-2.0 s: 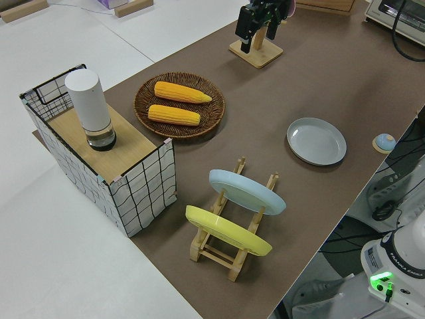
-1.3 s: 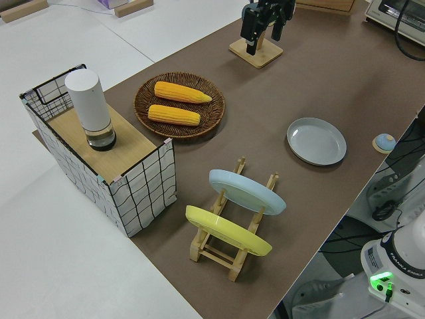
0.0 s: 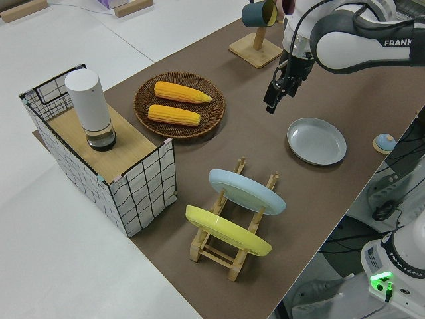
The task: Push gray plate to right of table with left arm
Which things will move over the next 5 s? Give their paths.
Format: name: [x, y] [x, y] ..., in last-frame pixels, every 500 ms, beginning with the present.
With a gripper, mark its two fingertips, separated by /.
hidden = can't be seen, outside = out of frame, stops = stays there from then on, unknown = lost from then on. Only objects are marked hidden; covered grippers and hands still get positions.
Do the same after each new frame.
gray plate: [317, 142] [317, 142] [317, 142] [317, 142] [313, 140] [309, 137] [305, 136] [306, 128] [308, 121] [321, 109] [336, 96]
black robot gripper: [270, 112]/[291, 96] [276, 131]/[296, 114] [279, 145]/[299, 129] [278, 155]/[297, 138] [281, 156]/[292, 146] [284, 155]/[288, 151] [288, 156]/[290, 152] [291, 148]/[293, 144] [295, 140]/[297, 137] [309, 127]/[311, 124] [325, 113]/[327, 110]

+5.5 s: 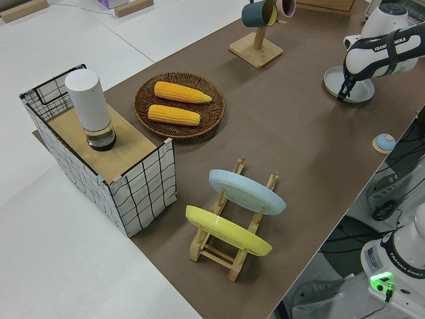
gray plate: [349, 84] [354, 80] [357, 76] [360, 72] stops
black robot gripper: [340, 100]/[342, 97] [345, 96]/[347, 93] [349, 91]/[351, 88] [351, 87]/[353, 84] [350, 85]/[354, 80] [346, 87]/[354, 77] [342, 88]/[354, 73] [335, 87]/[348, 71] [323, 86]/[338, 71] [310, 86]/[327, 71] [300, 86]/[319, 72]

